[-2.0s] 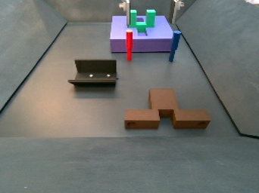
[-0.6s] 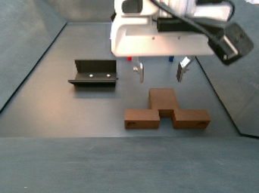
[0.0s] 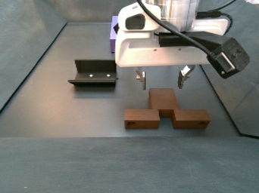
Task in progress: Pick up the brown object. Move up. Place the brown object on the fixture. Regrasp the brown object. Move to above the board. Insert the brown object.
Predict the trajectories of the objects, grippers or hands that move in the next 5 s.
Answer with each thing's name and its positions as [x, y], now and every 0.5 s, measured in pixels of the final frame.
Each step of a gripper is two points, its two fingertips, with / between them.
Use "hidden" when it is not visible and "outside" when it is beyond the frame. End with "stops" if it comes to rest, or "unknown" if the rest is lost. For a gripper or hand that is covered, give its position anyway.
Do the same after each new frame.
brown T-shaped block: [166, 111] [166, 111] [166, 111] [166, 111] [166, 111] [167, 113] [167, 112] [167, 109] [167, 98] [159, 86] [142, 72]
gripper: [143, 87]/[177, 86] [145, 93]/[178, 92] [146, 97]/[178, 96] [147, 98]/[179, 97] [152, 98]/[172, 97] [154, 99]/[168, 99] [154, 98]/[168, 98] [154, 96]/[168, 96] [156, 82]/[172, 81] [148, 75]/[164, 75] [133, 57]/[148, 57]

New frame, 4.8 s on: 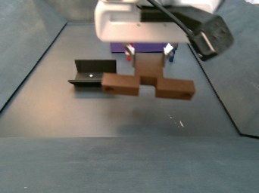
brown T-shaped block: [149, 78] [133, 63] [121, 55] [111, 51] [101, 48] [97, 52] [97, 60] [97, 68] stops
gripper: [138, 63]/[154, 64] [125, 46]/[140, 47] [114, 36]/[129, 37] [105, 30]/[118, 33] [98, 28]/[111, 30] [92, 28]/[106, 30] [89, 41]/[103, 43] [92, 50]/[105, 51] [84, 49]/[112, 51] [80, 44]/[110, 46] [77, 46]/[107, 46]

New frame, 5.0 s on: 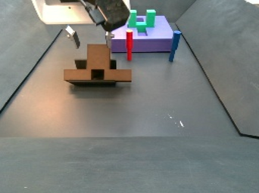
brown T-shaped block: [98, 67] [98, 67] [98, 67] [97, 67] [96, 67] [96, 66] stops
gripper: [77, 46]/[107, 46] [76, 49]/[106, 50] [78, 47]/[109, 48] [81, 50]/[112, 51] [77, 50]/[107, 51] [78, 50]/[109, 52] [80, 58]/[109, 58] [80, 58]/[109, 59] [87, 57]/[100, 57] [87, 55]/[100, 56] [89, 58]/[102, 58]

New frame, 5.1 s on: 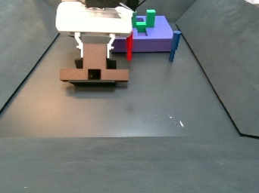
brown T-shaped block: [95, 66] [89, 29] hidden hidden hidden hidden hidden hidden hidden [141, 1] [139, 2]
gripper: [89, 58]/[102, 58] [84, 25]/[99, 26] outside outside outside outside outside outside outside outside outside

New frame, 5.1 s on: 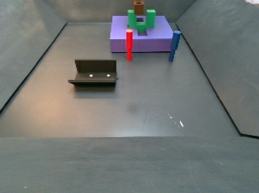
brown T-shaped block: [138, 2] [142, 3] [143, 5] [143, 10] [143, 13] [143, 16] [143, 18] [142, 19] [142, 20] [142, 21] [141, 22]
gripper: outside outside outside outside outside/[142, 2] [141, 3]/[142, 6] [140, 6]/[141, 9] [139, 6]/[140, 9] [139, 6]/[140, 9] [139, 6]/[140, 9] [138, 9]/[139, 12]

